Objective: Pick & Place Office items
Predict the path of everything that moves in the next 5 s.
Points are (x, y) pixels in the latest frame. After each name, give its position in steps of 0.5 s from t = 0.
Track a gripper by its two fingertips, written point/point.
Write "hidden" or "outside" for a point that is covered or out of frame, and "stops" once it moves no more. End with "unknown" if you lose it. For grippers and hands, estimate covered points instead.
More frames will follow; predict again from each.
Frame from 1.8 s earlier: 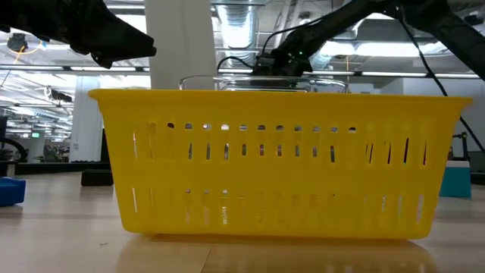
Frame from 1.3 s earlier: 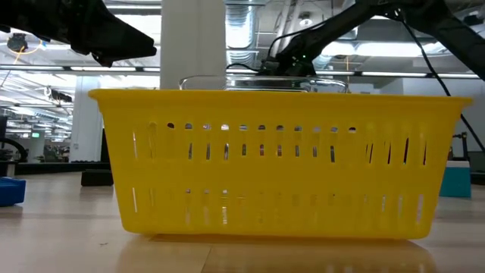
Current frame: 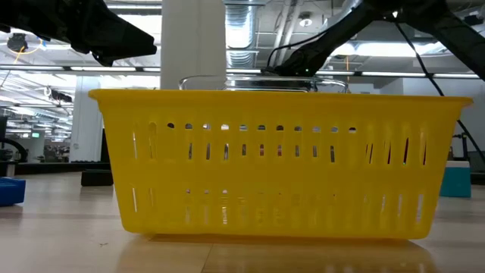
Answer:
red box: hidden hidden hidden hidden hidden hidden hidden hidden hidden (293, 40) (284, 74)
robot's left gripper: (156, 48)/(154, 41) (156, 47)/(153, 39) (156, 46)/(153, 38) (156, 45)/(152, 37) (156, 45)/(153, 37) (156, 45)/(152, 37) (156, 45)/(152, 37) (151, 65)/(148, 59) (137, 87)/(136, 84) (134, 92)/(133, 90) (134, 92)/(133, 89)
robot's right gripper: (254, 145)/(251, 146) (254, 146)/(252, 147) (255, 155)/(253, 154) (256, 161)/(254, 160) (253, 160)/(250, 160) (256, 162)/(254, 162) (267, 163)/(266, 164) (297, 158)/(296, 159) (326, 128)/(326, 131) (333, 66)/(330, 73) (288, 67)/(287, 72)

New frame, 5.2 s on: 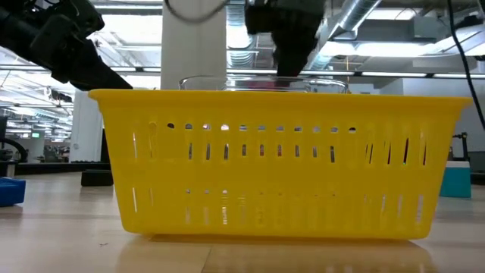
robot's left gripper: (134, 92)/(133, 89) (133, 92)/(133, 89) (134, 90)/(133, 87) (134, 90)/(133, 87) (132, 96)/(131, 93) (130, 99)/(129, 96) (138, 84)/(137, 79) (111, 112)/(107, 104) outside outside outside
robot's right gripper: (279, 93)/(278, 96) (283, 131)/(284, 135) (291, 135)/(291, 140) (289, 132)/(289, 142) (297, 99)/(297, 109) (354, 46)/(351, 56) (395, 113)/(395, 113) (400, 93)/(404, 99) (401, 84)/(404, 92) (402, 81)/(402, 89) (396, 76)/(394, 85)

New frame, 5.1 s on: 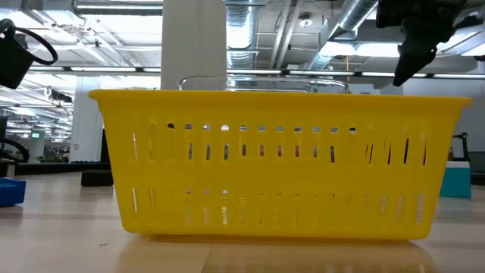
robot's left gripper: outside outside (172, 53)/(171, 41) (228, 107)/(228, 105) (236, 117)/(233, 114) (227, 140)/(225, 138) (228, 139)/(225, 136) (233, 38)/(229, 26) outside outside outside
robot's right gripper: (396, 77)/(395, 85) (393, 75)/(392, 84) (389, 72)/(388, 82) (391, 72)/(389, 81) (389, 71)/(386, 80) (388, 70)/(385, 80) (389, 70)/(385, 80) (408, 73)/(402, 84) outside outside outside

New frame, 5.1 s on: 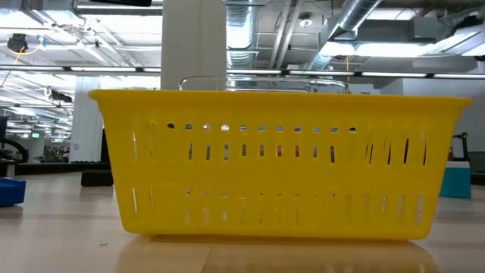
robot's left gripper: (151, 0)/outside outside outside outside outside (126, 34)/(115, 28) (110, 35)/(95, 25) (109, 31)/(93, 18) (113, 37)/(96, 24) (112, 32)/(95, 18) (109, 26)/(90, 11)
robot's right gripper: outside outside outside outside outside (460, 73)/(467, 77) (316, 80)/(318, 83) (281, 52)/(282, 54) (334, 74)/(338, 72) (342, 129)/(358, 121) (338, 139)/(344, 137)

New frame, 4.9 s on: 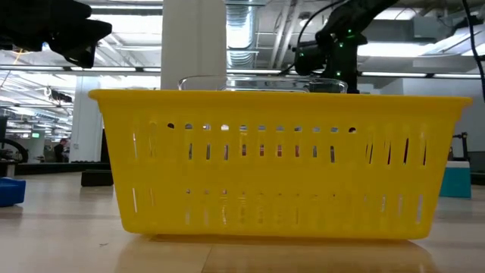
small teal and white box: hidden hidden hidden hidden hidden hidden hidden (357, 34) (284, 54) (249, 78) (239, 93)
robot's left gripper: (109, 26)/(90, 12) (110, 25)/(90, 10) (109, 30)/(89, 15) (109, 30)/(89, 15) (109, 30)/(89, 15) (109, 30)/(89, 15) (109, 32)/(89, 17) (109, 32)/(89, 17) (110, 33)/(91, 18) (110, 35)/(92, 21) (110, 38)/(91, 23)
robot's right gripper: (336, 138)/(346, 138) (340, 139)/(330, 135) (343, 166)/(330, 162) (347, 182)/(335, 179) (340, 181)/(331, 178) (346, 179)/(343, 179) (368, 131)/(364, 133) (348, 34)/(345, 45) (271, 45)/(268, 58) (244, 87)/(242, 95) (220, 97)/(219, 105)

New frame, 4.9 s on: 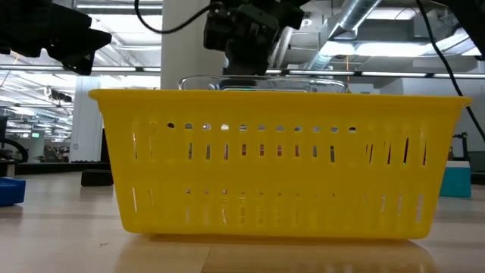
robot's left gripper: (110, 37)/(91, 23) (109, 38)/(91, 23) (109, 40)/(90, 26) (109, 41)/(91, 27) (109, 40)/(91, 27) (105, 56)/(86, 43) (105, 80)/(88, 71) (108, 60)/(91, 47) (106, 60)/(89, 48) stops
robot's right gripper: (222, 97)/(220, 105) (218, 102)/(217, 110) (220, 125)/(219, 131) (219, 122)/(218, 132) (219, 111)/(217, 122) (280, 76)/(279, 84) (335, 81)/(344, 83) (395, 121)/(415, 121) (401, 151)/(418, 146) (417, 171)/(436, 165) (419, 184)/(439, 181)

